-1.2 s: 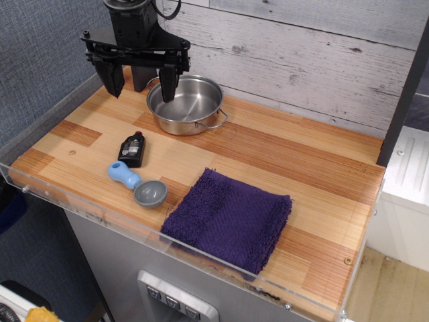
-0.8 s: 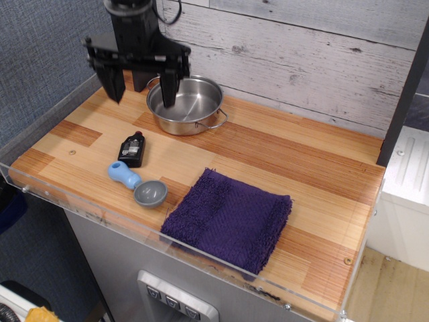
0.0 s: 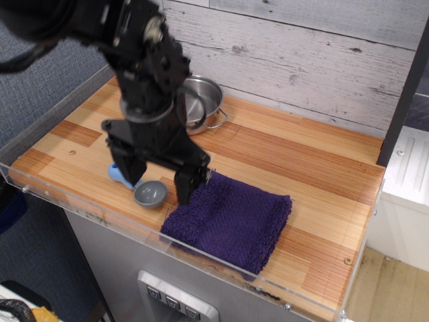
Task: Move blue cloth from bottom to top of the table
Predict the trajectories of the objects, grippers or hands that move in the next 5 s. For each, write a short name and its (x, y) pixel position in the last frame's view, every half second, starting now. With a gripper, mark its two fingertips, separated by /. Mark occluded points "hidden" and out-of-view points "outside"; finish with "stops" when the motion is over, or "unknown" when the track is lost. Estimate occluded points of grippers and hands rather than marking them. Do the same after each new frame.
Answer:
dark purple folded cloth: (228, 221) (228, 221) (228, 221) (228, 221) (231, 220) (243, 210) (267, 181) (292, 158) (308, 144) stops
black robot gripper: (133, 186)/(183, 205) (143, 211)/(193, 234) (156, 218)/(206, 242) (173, 216)/(220, 241) (186, 221)/(232, 248) (202, 208)/(247, 234) (227, 182)/(272, 203) (254, 157)/(299, 177) (273, 141)/(318, 159) (277, 127)/(324, 144) (274, 79)/(324, 97)

